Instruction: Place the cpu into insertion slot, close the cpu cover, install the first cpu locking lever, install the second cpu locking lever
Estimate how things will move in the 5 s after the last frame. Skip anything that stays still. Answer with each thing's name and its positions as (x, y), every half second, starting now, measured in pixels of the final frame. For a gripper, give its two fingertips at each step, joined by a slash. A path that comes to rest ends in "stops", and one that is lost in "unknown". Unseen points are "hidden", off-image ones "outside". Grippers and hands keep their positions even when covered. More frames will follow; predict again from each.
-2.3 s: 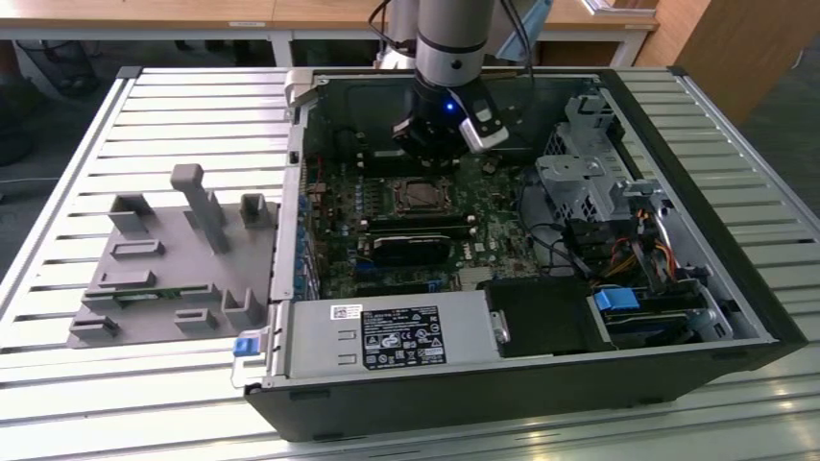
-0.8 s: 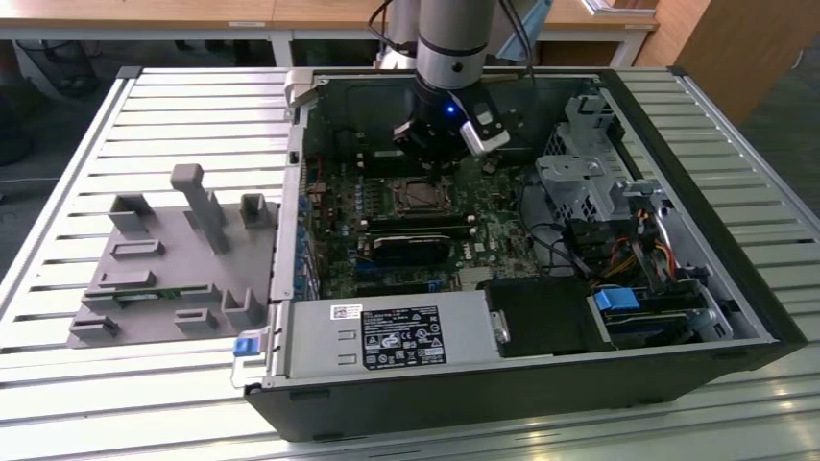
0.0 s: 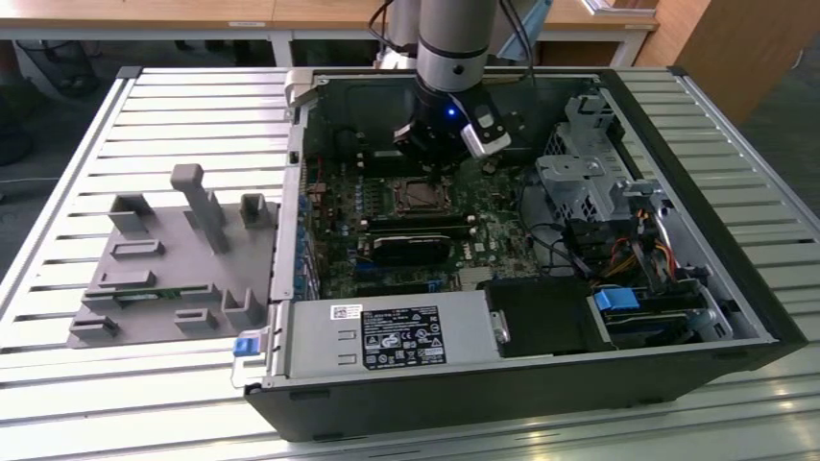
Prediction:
gripper: (435, 183)/(434, 183) (435, 180)/(435, 180) (436, 174)/(436, 174) (437, 177)/(437, 177) (439, 185)/(438, 185) (439, 185)/(439, 185) (440, 189)/(440, 189) (441, 193)/(441, 193) (441, 192)/(440, 192) (442, 198)/(441, 198) (438, 200)/(437, 200)

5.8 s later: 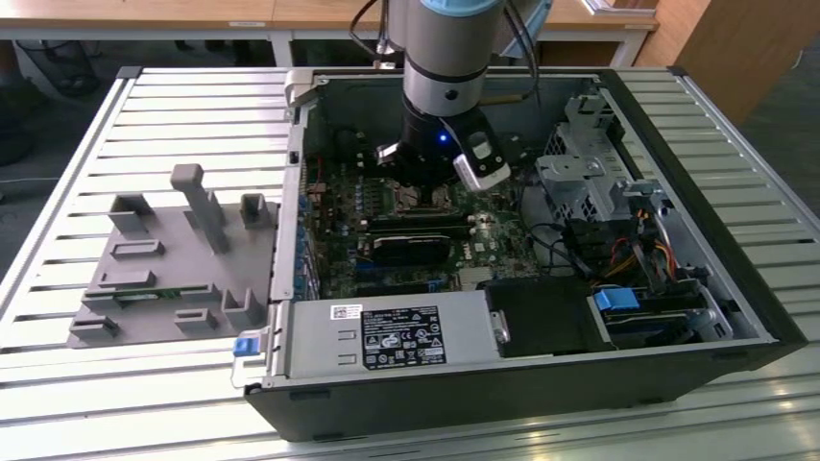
gripper: (425, 202)/(425, 202) (420, 203)/(420, 203) (419, 204)/(418, 205) (418, 205)/(418, 205) (416, 205)/(415, 205) (413, 206)/(413, 206) (412, 210)/(412, 210) (411, 211)/(411, 211) (407, 212)/(407, 212) stops

